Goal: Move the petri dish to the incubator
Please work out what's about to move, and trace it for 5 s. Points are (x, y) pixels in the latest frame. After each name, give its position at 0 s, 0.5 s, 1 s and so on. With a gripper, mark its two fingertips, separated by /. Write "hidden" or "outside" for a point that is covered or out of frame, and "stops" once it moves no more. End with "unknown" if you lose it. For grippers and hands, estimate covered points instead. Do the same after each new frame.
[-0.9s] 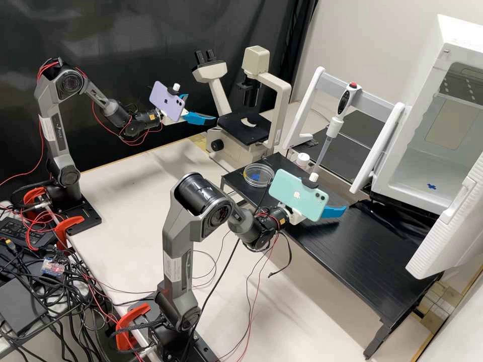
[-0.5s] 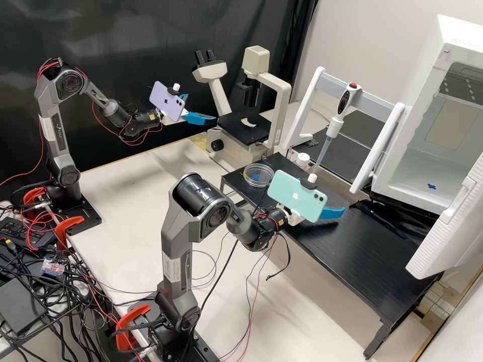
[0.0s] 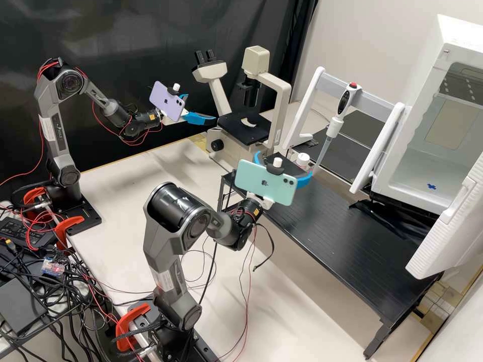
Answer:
clear petri dish: (258, 175) (258, 175) (258, 175) (258, 175) (258, 175) (260, 175) (270, 180) (346, 198) (408, 210) (429, 196) (434, 190)
robot's right gripper: (309, 178)/(264, 158) (284, 181)/(240, 169) (283, 185)/(240, 173) (274, 182)/(246, 173) (273, 183)/(245, 174) (273, 183)/(245, 175) (285, 185)/(257, 176) (354, 208)/(325, 190) (431, 225)/(400, 202) (451, 204)/(420, 183) (455, 203)/(427, 181)

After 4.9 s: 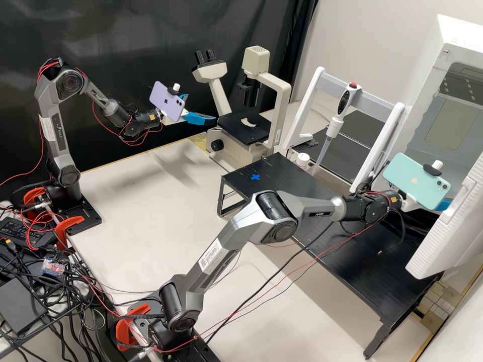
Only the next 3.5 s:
robot's right gripper: (455, 201)/(426, 180) (449, 192)/(420, 173) (450, 194)/(422, 174) (462, 204)/(419, 173) (456, 208)/(413, 178) (458, 215)/(413, 182) (454, 210)/(404, 176) (398, 210)/(352, 175)

